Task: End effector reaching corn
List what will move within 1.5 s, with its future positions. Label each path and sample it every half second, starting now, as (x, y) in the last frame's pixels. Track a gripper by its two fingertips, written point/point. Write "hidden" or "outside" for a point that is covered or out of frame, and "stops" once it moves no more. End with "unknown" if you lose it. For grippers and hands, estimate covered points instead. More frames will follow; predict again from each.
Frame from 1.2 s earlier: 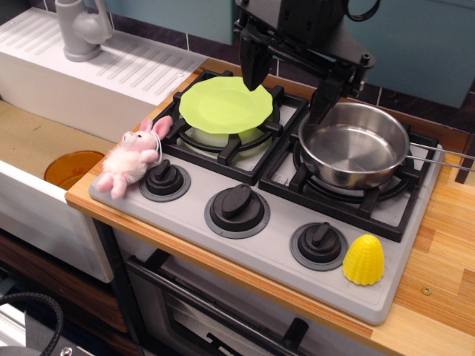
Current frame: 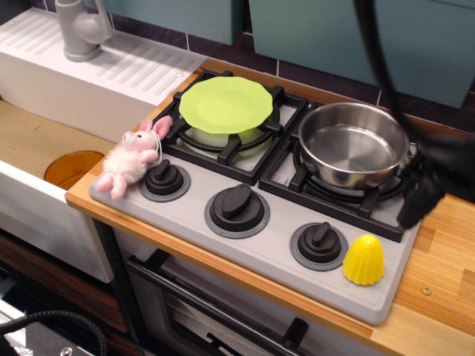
black robot gripper: (404, 226)/(474, 260) (366, 219)/(438, 253) (329, 220)/(400, 251) (330, 242)/(400, 271)

